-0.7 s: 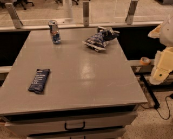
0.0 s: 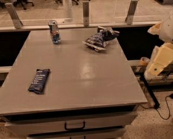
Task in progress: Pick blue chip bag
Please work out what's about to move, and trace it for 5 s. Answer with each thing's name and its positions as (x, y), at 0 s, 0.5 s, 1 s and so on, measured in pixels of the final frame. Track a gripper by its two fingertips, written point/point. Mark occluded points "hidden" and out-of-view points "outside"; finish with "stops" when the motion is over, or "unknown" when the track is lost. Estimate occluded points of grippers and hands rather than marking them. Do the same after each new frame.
blue chip bag: (101, 39) (101, 39) (101, 39) (101, 39) (101, 39) (101, 39) (98, 40) (95, 41) (91, 41) (93, 34) (93, 25)
robot gripper with yellow fingers: (147, 77)/(148, 31) (133, 67)/(142, 30) (119, 57)/(135, 28) (110, 50)/(130, 27) (109, 50)/(129, 27) (96, 51)/(115, 29) (90, 50)/(107, 31) (87, 49)/(102, 33) (88, 47)/(97, 36) (91, 40)/(95, 35) (92, 32)/(97, 27)

